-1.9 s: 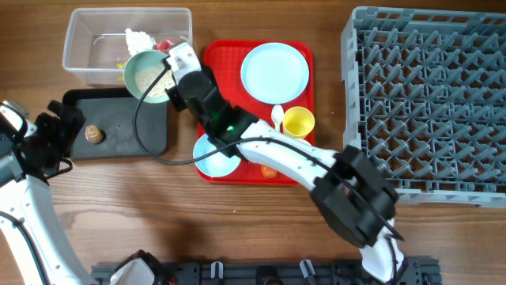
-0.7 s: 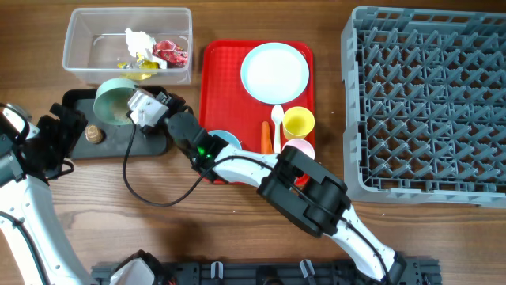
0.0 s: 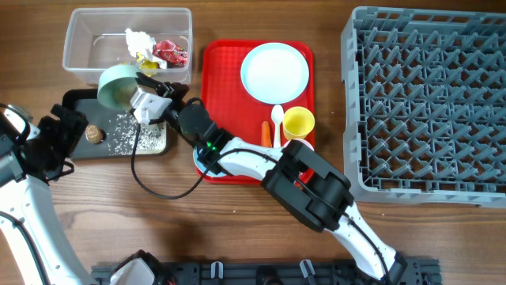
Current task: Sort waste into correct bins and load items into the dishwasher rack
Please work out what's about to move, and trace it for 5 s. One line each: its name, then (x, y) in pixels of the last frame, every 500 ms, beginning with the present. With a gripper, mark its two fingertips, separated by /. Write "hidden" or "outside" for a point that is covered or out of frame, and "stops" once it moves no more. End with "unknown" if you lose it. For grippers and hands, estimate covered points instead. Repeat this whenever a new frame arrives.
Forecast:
green bowl: (121, 87) (112, 77) (112, 73) (115, 70) (129, 72) (179, 95) (188, 120) stops
robot's left gripper: (63, 152)/(83, 116) (64, 151)/(84, 115) (64, 151)/(84, 115) (65, 151)/(85, 116) (65, 152)/(85, 116) (65, 151)/(85, 116) (100, 123)/(128, 99) (194, 114)/(230, 112) (202, 114)/(226, 114) (205, 117)/(221, 117) (215, 113)/(215, 113)
robot's right gripper: (138, 75)/(139, 75) (131, 66)/(131, 66) (129, 63)/(130, 63) (127, 63)/(127, 62) (141, 53)/(143, 51) (189, 12)/(193, 10) (256, 18)/(310, 4) (303, 36)/(351, 34) (325, 46)/(366, 48) (325, 50)/(365, 52) (324, 50)/(364, 52)

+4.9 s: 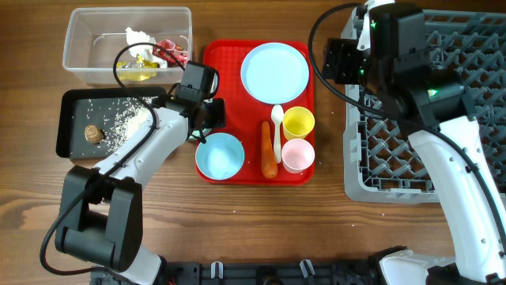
green bowl: (191, 120) hidden (235, 105) (235, 105) (235, 105) (234, 106) (232, 106) (232, 106) (232, 96) (273, 57) (348, 13)
robot's left gripper: (214, 114)/(214, 114) (243, 112)/(244, 112) (215, 108)/(251, 111) (145, 90)/(187, 79) (147, 100)/(188, 89) stops
robot's right gripper: (325, 50)/(365, 52) (323, 51)/(363, 53) (319, 46)/(359, 48) (246, 70)/(275, 67) (239, 95)/(257, 93) (245, 96)/(260, 95) (251, 95)/(254, 95) (250, 97)/(255, 97) (252, 99)/(253, 99) (292, 40)/(292, 40) outside

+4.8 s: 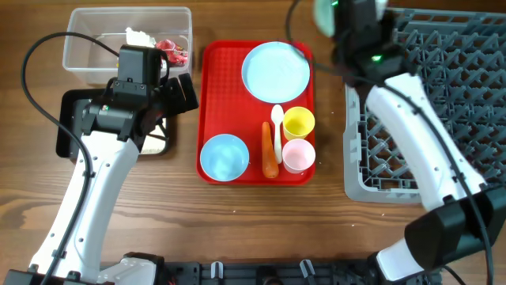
green bowl: (334, 13) (369, 13) (404, 13) (407, 18) (401, 16) (399, 17) (393, 16) (385, 13) (395, 15) (394, 21) (385, 25)
robot's right gripper: (376, 8)/(376, 8) outside (418, 8)/(418, 8) (420, 17)/(421, 16) (413, 21)/(413, 21) (410, 24)/(411, 24) (409, 18)/(409, 18) (397, 14)/(397, 14) (412, 11)/(412, 11) (410, 21)/(410, 21) (398, 27)/(412, 25)

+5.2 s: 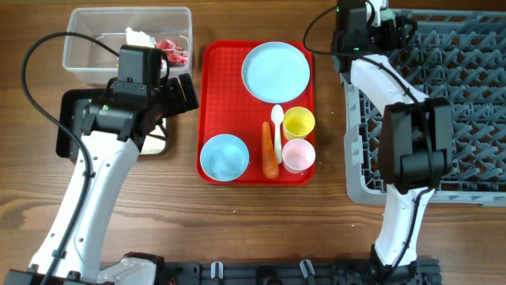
blue bowl: (225, 158) (225, 158) (225, 158) (225, 158) (225, 158) (225, 158) (225, 158) (223, 158) (219, 158) (232, 145) (305, 108)
robot's left gripper: (147, 100)/(188, 89) (147, 100)/(188, 89) (147, 100)/(188, 89) (147, 100)/(188, 89) (149, 98)/(190, 87) (202, 116)/(238, 112) (170, 106)/(203, 87) (159, 112)/(189, 88) stops
robot's right gripper: (391, 29)/(416, 24) (369, 30)/(396, 23) (338, 31)/(365, 24) (299, 52)/(332, 50) (278, 81)/(316, 78) (324, 81)/(370, 84) (252, 123)/(285, 117) (231, 163)/(255, 161) (243, 161)/(243, 161) (244, 137)/(244, 137) (385, 65)/(385, 65)

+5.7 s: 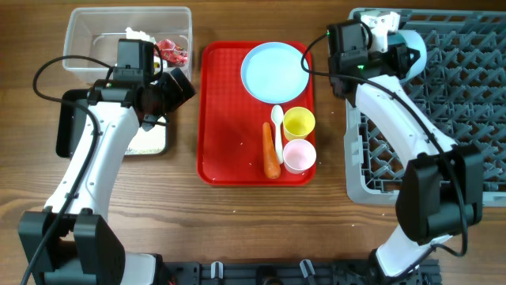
blue bowl: (406, 55) (397, 68) (388, 80) (380, 86) hidden (375, 89) stops
robot's left gripper: (159, 112)/(189, 89) (159, 112)/(189, 89) (159, 112)/(189, 89) (159, 112)/(189, 89) (159, 112)/(189, 89) (159, 112)/(189, 89) (159, 112)/(189, 89) (174, 104)/(197, 86) (234, 123)/(264, 116) (243, 139)/(272, 137) (253, 149)/(276, 148)
robot's right gripper: (418, 54)/(418, 54) (413, 70)/(414, 70) (399, 76)/(407, 73) (373, 87)/(405, 72) (361, 85)/(397, 72) (322, 83)/(364, 69) (265, 107)/(298, 93) (349, 88)/(394, 93) (399, 101)/(444, 119) (397, 104)/(442, 122) (397, 106)/(442, 124)

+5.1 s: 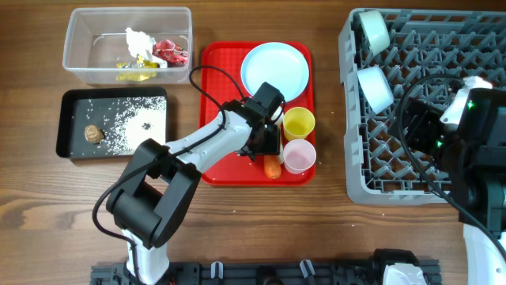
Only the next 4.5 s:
orange carrot: (270, 150) (239, 139) (207, 127) (171, 118) (129, 116) (132, 119) (134, 120) stops
robot's left gripper: (255, 149)/(275, 148) (261, 148)/(267, 148) (223, 130)/(229, 129) (144, 113)/(149, 108) (117, 112)/(122, 107) (124, 117)/(130, 111) (121, 125)/(136, 109) (131, 85)/(156, 68) (186, 92)/(224, 85) (208, 101)/(244, 98)
robot's right gripper: (397, 106)/(442, 124) (397, 106)/(442, 124) (397, 106)/(442, 124) (396, 109)/(441, 127) (395, 109)/(439, 127) (394, 110)/(439, 128) (394, 110)/(439, 128) (392, 107)/(436, 124) (363, 113)/(400, 125) (328, 121)/(359, 123)

